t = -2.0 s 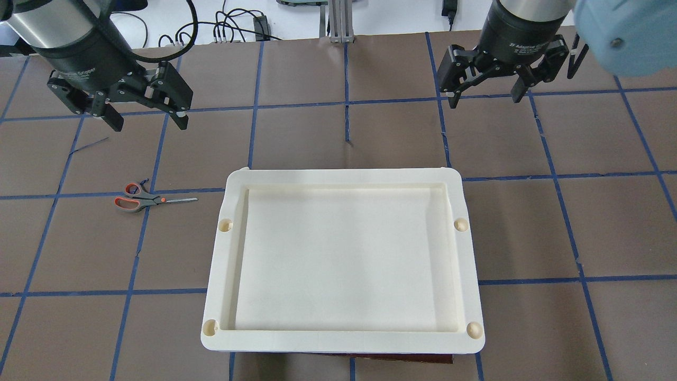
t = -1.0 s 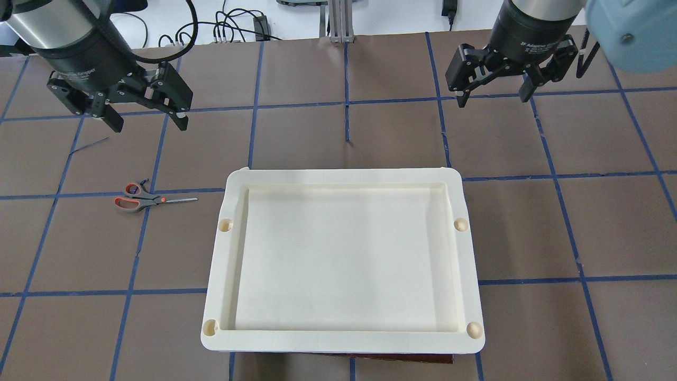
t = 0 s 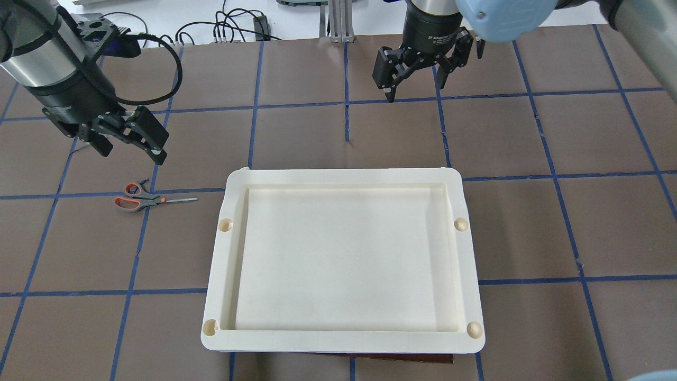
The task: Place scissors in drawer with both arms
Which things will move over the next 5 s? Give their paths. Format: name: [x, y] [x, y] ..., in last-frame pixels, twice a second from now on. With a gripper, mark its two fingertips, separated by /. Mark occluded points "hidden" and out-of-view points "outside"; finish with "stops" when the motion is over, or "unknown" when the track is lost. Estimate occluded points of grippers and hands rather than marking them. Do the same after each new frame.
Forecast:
robot's left gripper: [111, 154]/[159, 162] [114, 164]/[150, 182] [118, 172]/[141, 197] [136, 176]/[145, 206] [137, 181]/[133, 214] [146, 187]/[142, 219] [153, 184]/[147, 216] [155, 184]/[148, 212] [155, 190]/[151, 207] [155, 192]/[152, 203] [156, 189]/[153, 201]
robot's right gripper: [388, 100]/[433, 88] [371, 113]/[404, 91] [359, 142]/[383, 118] [359, 169]/[377, 147] [362, 179]/[379, 158] [363, 184]/[379, 163] [363, 194]/[379, 173] [360, 200]/[375, 178] [360, 198]/[375, 175] [361, 194]/[374, 170] [361, 183]/[373, 159]

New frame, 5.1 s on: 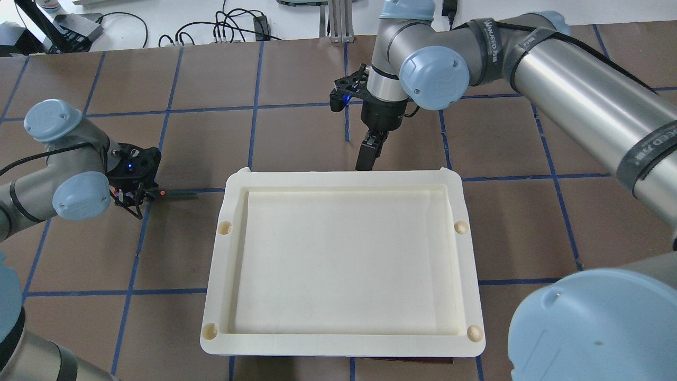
orange and grey scissors: [147, 192] [145, 184] [145, 177] [145, 170] [145, 162] [147, 155] [144, 149] [143, 146] [145, 142] [155, 134] [178, 125]
wooden drawer with white handle: hidden [347, 240] [347, 232] [347, 222] [348, 216] [349, 210] [349, 204] [348, 198] [348, 193] [349, 188] [349, 186]
robot's left gripper: [156, 188]/[152, 200] [152, 180]/[148, 192] [152, 173]/[149, 185] [153, 167]/[150, 180] [151, 159]/[148, 172] [153, 152]/[150, 165] [148, 145]/[145, 158] [148, 143]/[144, 157] [148, 139]/[145, 152] [167, 126]/[164, 140] [183, 120]/[181, 135]
robot's right gripper: [361, 182]/[374, 158] [362, 177]/[374, 153] [361, 163]/[373, 139] [360, 152]/[372, 128] [362, 147]/[373, 124] [362, 142]/[374, 119] [361, 138]/[372, 115] [361, 131]/[372, 109] [361, 126]/[373, 104] [361, 121]/[374, 100] [361, 117]/[373, 95]

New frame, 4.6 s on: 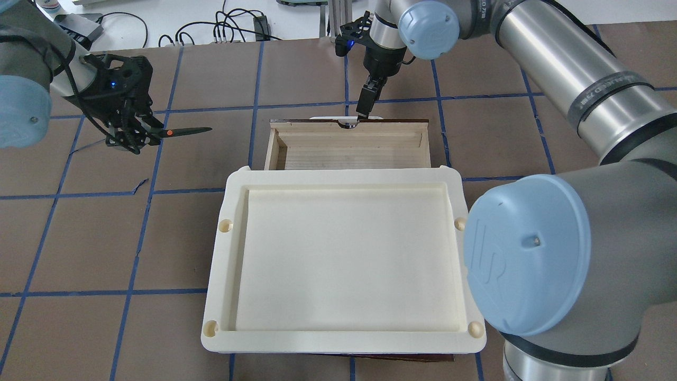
orange and grey scissors: [157, 133] [182, 124] [212, 124] [244, 125] [275, 126] [301, 133] [327, 141] [333, 150] [344, 167] stops
robot's left gripper: [170, 125]/[168, 139] [186, 120]/[184, 134] [206, 117]/[205, 131] [239, 118]/[239, 132] [278, 121]/[279, 136] [311, 125]/[312, 139] [330, 137]/[331, 150] [341, 151]/[341, 163] [343, 149]/[343, 169] [321, 126]/[325, 157] [236, 106]/[250, 136]
robot's right gripper: [361, 120]/[374, 99] [361, 116]/[374, 95] [364, 104]/[377, 80] [395, 81]/[411, 56] [442, 82]/[464, 57] [489, 70]/[519, 44] [492, 62]/[532, 42] [503, 62]/[550, 44] [511, 68]/[563, 51] [514, 70]/[567, 55] [497, 70]/[554, 62]

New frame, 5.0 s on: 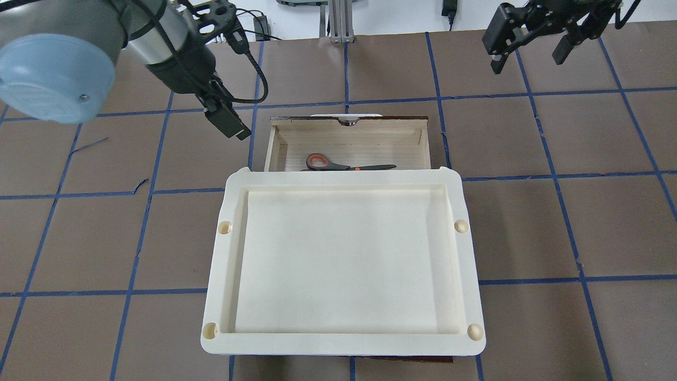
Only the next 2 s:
robot's left gripper: [236, 106]/[250, 136] [161, 107]/[191, 132] [121, 123]/[170, 135] [117, 140]/[173, 137] [120, 140]/[176, 133]
robot's right gripper: [497, 70]/[554, 62] [478, 86]/[532, 79] [474, 93]/[528, 87] [469, 95]/[523, 88] [467, 96]/[520, 88]

